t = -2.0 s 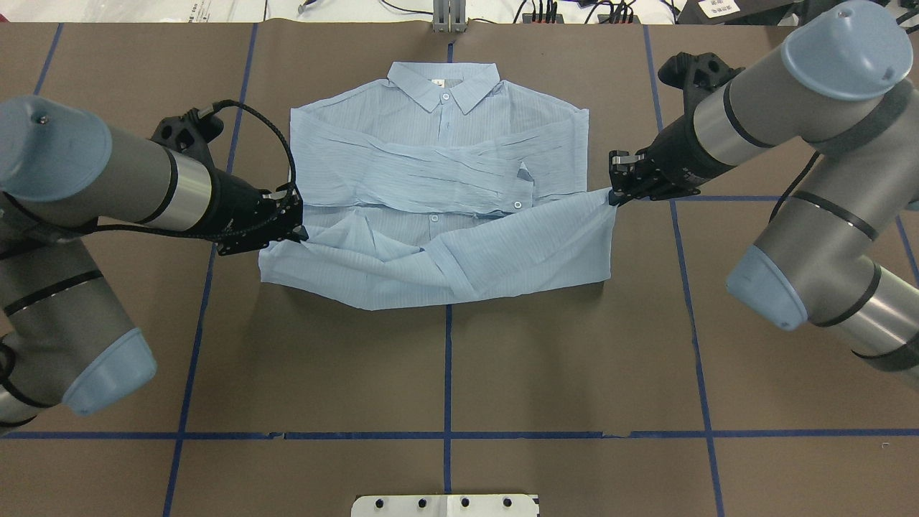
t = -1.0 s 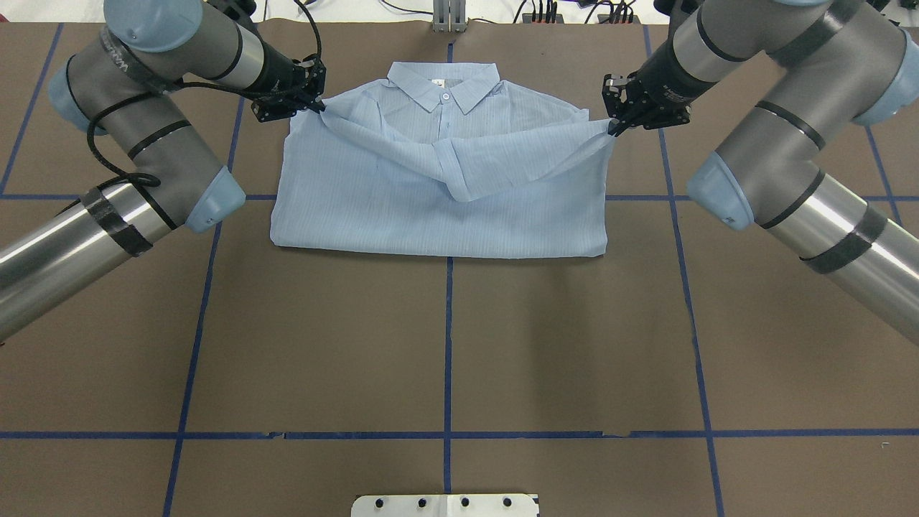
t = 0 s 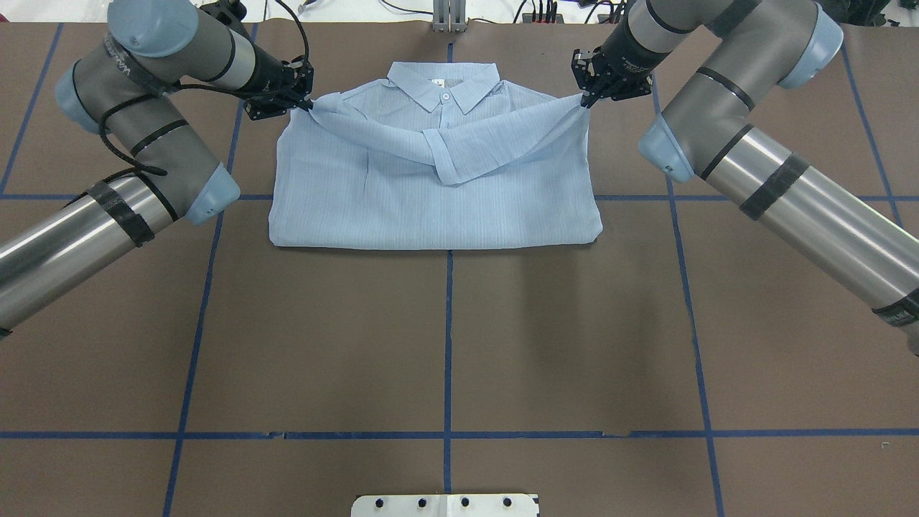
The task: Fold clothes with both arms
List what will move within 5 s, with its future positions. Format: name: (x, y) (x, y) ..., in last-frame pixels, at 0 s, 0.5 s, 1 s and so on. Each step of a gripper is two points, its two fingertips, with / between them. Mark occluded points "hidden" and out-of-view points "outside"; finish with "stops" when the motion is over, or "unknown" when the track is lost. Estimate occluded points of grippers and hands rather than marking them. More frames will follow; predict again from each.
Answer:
light blue collared shirt: (437, 167) (437, 167) (437, 167) (437, 167) (437, 167) (437, 167) (438, 167) (464, 182) (510, 223) (551, 322) (560, 355)
robot's left gripper: (309, 106)/(309, 106) (306, 116)/(318, 107) (282, 117)/(321, 87) (277, 118)/(316, 87) (276, 118)/(315, 88) (276, 119)/(315, 88) (277, 119)/(315, 88) (279, 115)/(318, 84) (279, 114)/(318, 81) (283, 121)/(322, 89) (289, 133)/(329, 103)
robot's right gripper: (585, 103)/(585, 104) (579, 97)/(593, 102) (569, 113)/(617, 124) (572, 187)/(616, 193) (574, 209)/(605, 212) (575, 218)/(600, 220) (591, 225)/(593, 226) (623, 243)/(623, 243) (669, 319)/(669, 319) (649, 497)/(649, 497) outside

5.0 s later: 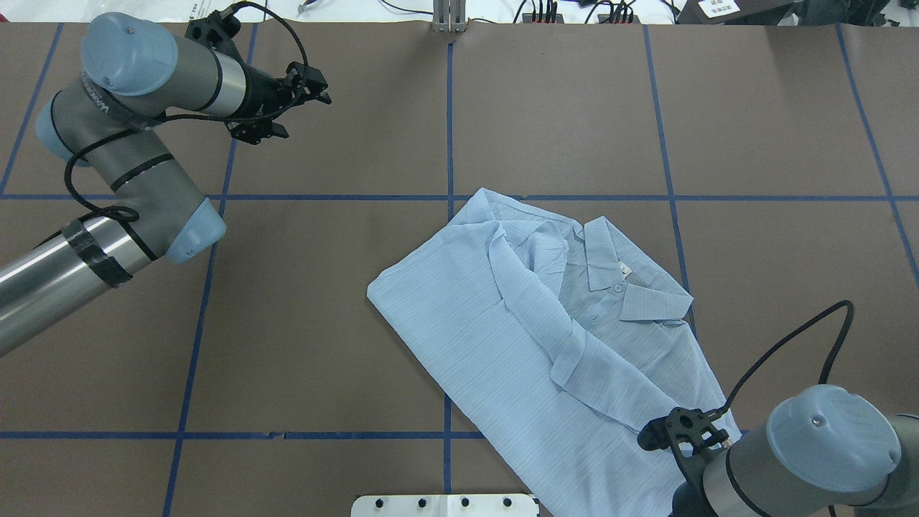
light blue collared shirt: (560, 355) (560, 355) (560, 355) (560, 355) (560, 355) (561, 354) (563, 353) (548, 343) (512, 313) (481, 278) (459, 243)
robot's left gripper: (288, 132)/(328, 101) (323, 163)/(364, 135) (362, 238)/(408, 215) (363, 289)/(410, 269) (372, 301)/(408, 286) (383, 299)/(403, 291) (399, 293)/(399, 292) (384, 260)/(384, 260) (382, 182)/(382, 182) (377, 106)/(377, 106) (359, 83)/(361, 83)
robot's right gripper: outside (596, 452)/(646, 443) (572, 331)/(627, 330) (569, 314)/(624, 313) (570, 312)/(625, 312) (572, 308)/(627, 308) (574, 305)/(629, 305) (575, 302)/(630, 303) (577, 296)/(632, 298) (578, 291)/(633, 293) (579, 286)/(634, 289)

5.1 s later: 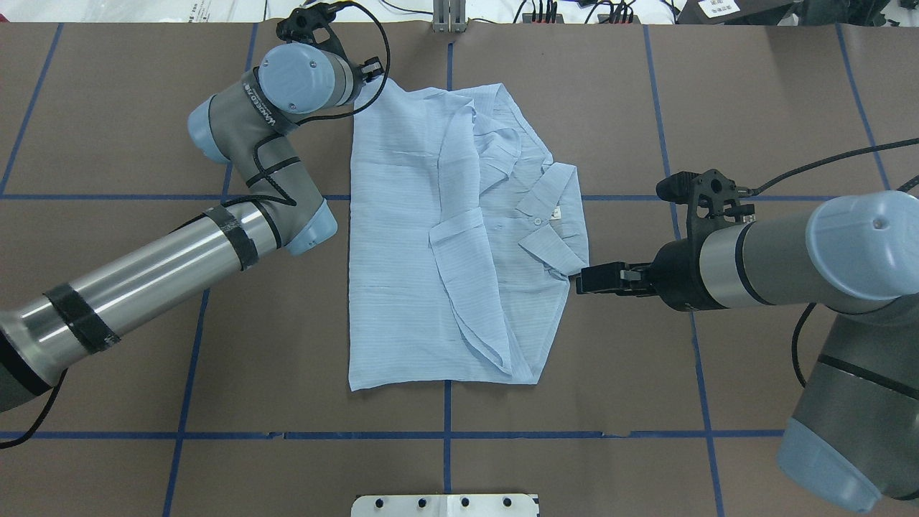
robot's left gripper: (356, 83)/(361, 81) (339, 82)/(379, 68) (286, 112)/(331, 96) (242, 141)/(288, 126) (238, 145)/(284, 130) (240, 147)/(286, 133) (244, 148)/(289, 133) (249, 147)/(294, 132) (256, 149)/(301, 134) (262, 147)/(307, 132) (268, 147)/(313, 130)
robot's right gripper: (579, 286)/(634, 289) (568, 281)/(622, 284) (521, 280)/(579, 279) (465, 282)/(520, 270) (441, 304)/(492, 287) (448, 311)/(497, 293) (462, 310)/(510, 291) (488, 296)/(535, 276) (528, 279)/(576, 256) (553, 269)/(600, 246) (587, 258)/(634, 234)

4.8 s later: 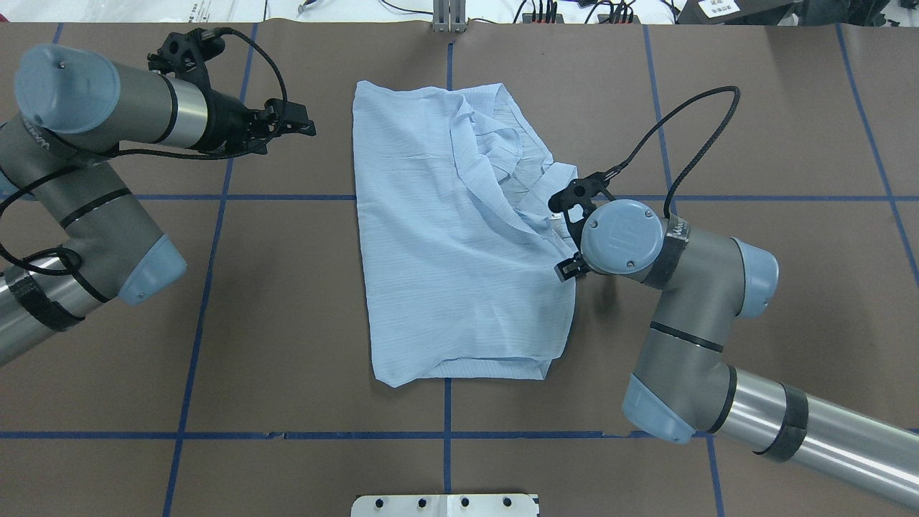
robot's left gripper: (267, 147)/(312, 130) (269, 148)/(313, 132) (269, 151)/(313, 135) (267, 154)/(311, 138) (264, 157)/(308, 141) (263, 158)/(307, 142) (267, 158)/(311, 142) (278, 156)/(322, 138) (283, 154)/(327, 135) (300, 180)/(345, 159) (337, 294)/(384, 270)
robot's right gripper: (575, 266)/(622, 242) (588, 244)/(636, 220) (536, 210)/(584, 188) (477, 178)/(524, 157) (464, 185)/(508, 164) (469, 190)/(512, 169) (490, 174)/(533, 151) (551, 137)/(594, 112) (565, 114)/(609, 88) (562, 154)/(606, 135) (569, 222)/(618, 215)

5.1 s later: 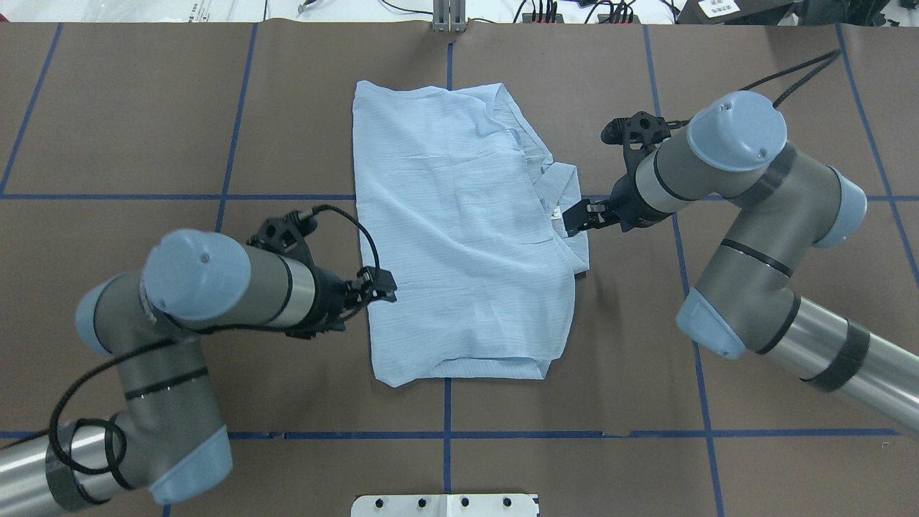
robot's left gripper: (344, 318)/(390, 293) (362, 390)/(403, 366) (369, 387)/(401, 367) (373, 382)/(405, 362) (377, 379)/(408, 360) (387, 364)/(397, 358) (395, 354)/(396, 354) stops
robot's right gripper: (571, 231)/(620, 226) (577, 258)/(628, 257) (577, 259)/(628, 258) (578, 259)/(628, 258) (578, 259)/(629, 258) (580, 260)/(631, 259) (554, 280)/(606, 287) (520, 325)/(571, 346) (509, 339)/(559, 368) (502, 344)/(549, 373) (505, 347)/(552, 376)

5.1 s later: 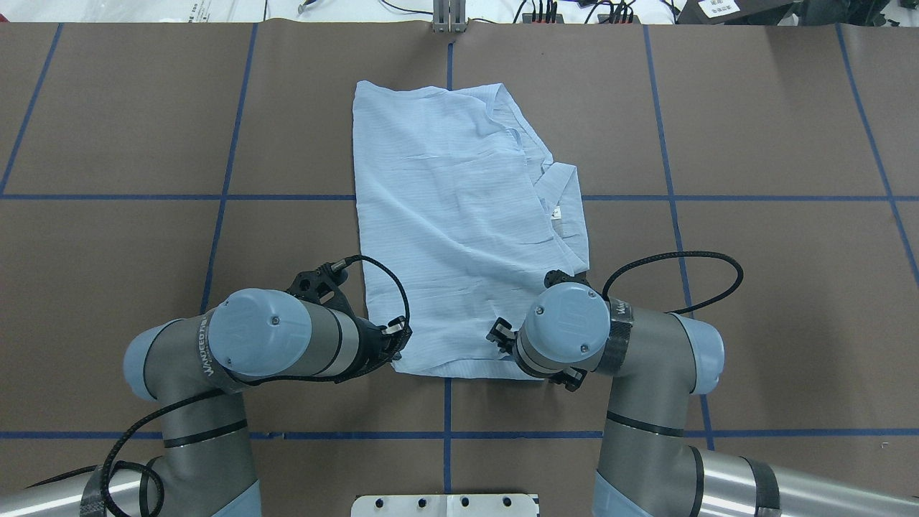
light blue collared shirt: (461, 233) (462, 233) (463, 234) (464, 238) (466, 262) (467, 293) (467, 304) (466, 307) (465, 299) (463, 291) (463, 286)
robot's left gripper: (395, 353)/(395, 353) (394, 352)/(394, 351) (392, 347)/(393, 347) (395, 346)/(396, 345) (397, 359)/(397, 358) (400, 398)/(401, 398) (385, 439)/(385, 439) (382, 370)/(383, 370) (372, 295)/(372, 294) (383, 258)/(383, 258) (387, 228)/(387, 228)
robot's right gripper: (506, 348)/(552, 376) (509, 353)/(541, 373) (519, 362)/(522, 364) (509, 356)/(511, 357) (515, 366)/(517, 367) (513, 407)/(515, 408) (512, 418)/(514, 419) (480, 347)/(482, 348) (481, 291)/(482, 292) (481, 241)/(483, 242) (481, 226)/(482, 227)

